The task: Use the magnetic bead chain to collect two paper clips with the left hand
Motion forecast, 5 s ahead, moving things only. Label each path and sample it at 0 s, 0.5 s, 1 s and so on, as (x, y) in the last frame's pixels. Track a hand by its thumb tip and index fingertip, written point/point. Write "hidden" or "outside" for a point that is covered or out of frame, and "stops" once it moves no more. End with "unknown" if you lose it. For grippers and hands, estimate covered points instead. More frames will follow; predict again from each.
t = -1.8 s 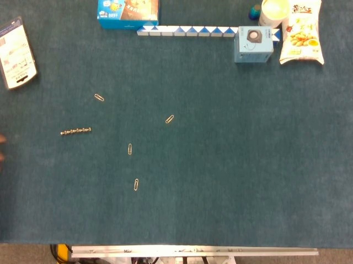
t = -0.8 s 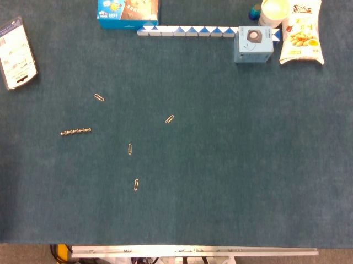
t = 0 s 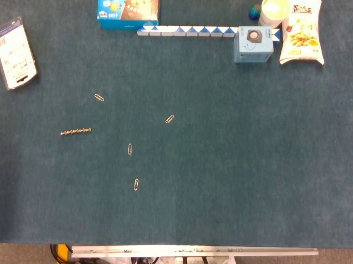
left robot hand: outside (1, 163)/(0, 135) (14, 165)/(8, 134) (35, 162)/(34, 130) (43, 153)/(42, 124) (50, 148)/(48, 123) (57, 141)/(55, 121) (60, 138)/(57, 121) (63, 138)/(58, 122) (66, 137)/(60, 124) (69, 138)/(62, 126)

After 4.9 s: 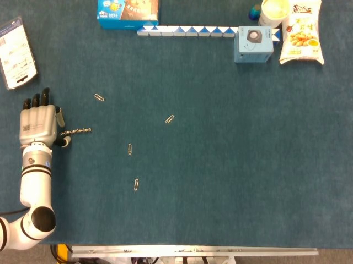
magnetic bead chain: (76, 131) (76, 131) (76, 131) (75, 130) (76, 130) (77, 129) (77, 127) (77, 128) (82, 127) (96, 132) (114, 142)
left robot hand: (68, 137)/(62, 126) (69, 139)/(63, 128) (69, 138)/(64, 129) (67, 133)/(64, 129) (68, 133)/(65, 129) (69, 132)/(65, 129) (69, 131)/(66, 128) (69, 130)/(67, 126) (74, 129)/(73, 125) (88, 135)/(88, 130) (107, 144)/(107, 139)

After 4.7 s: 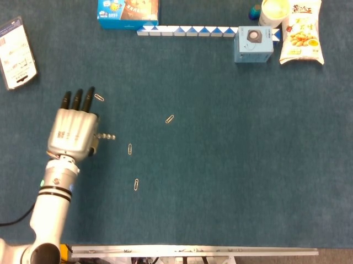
magnetic bead chain: (104, 136) (120, 145) (123, 148) (124, 150) (125, 152) (125, 157) (123, 171) (127, 180) (128, 184) (126, 179) (100, 156)
metal paper clip: (130, 149) (130, 149) (130, 149) (130, 149) (131, 150) (130, 155) (129, 168) (133, 177) (133, 181) (131, 175) (106, 152)
metal paper clip: (136, 185) (136, 185) (136, 185) (136, 185) (136, 185) (136, 185) (136, 185) (136, 185) (137, 185) (135, 179) (110, 155)
left robot hand: (96, 138)/(96, 133) (114, 148)/(114, 143) (118, 151)/(118, 145) (119, 152)/(119, 147) (120, 155)/(120, 149) (119, 160)/(120, 155) (117, 174)/(118, 169) (121, 183)/(122, 178) (122, 187)/(124, 182) (120, 181)/(121, 176) (95, 160)/(94, 155)

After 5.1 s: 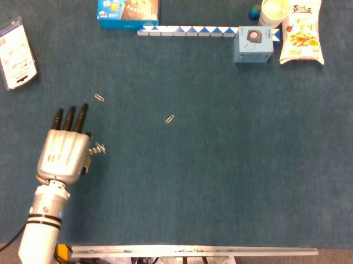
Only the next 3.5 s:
magnetic bead chain: (94, 151) (82, 142) (79, 141) (74, 144) (64, 150) stops
metal paper clip: (99, 147) (87, 139) (84, 139) (81, 147) (78, 150) stops
metal paper clip: (104, 149) (92, 140) (89, 140) (84, 149) (78, 154) stops
left robot hand: (88, 155)/(88, 150) (78, 146)/(76, 141) (75, 144)/(73, 139) (68, 144)/(67, 133) (50, 141)/(49, 127) (23, 147)/(23, 132) (5, 151)/(5, 138) (2, 148)/(1, 139)

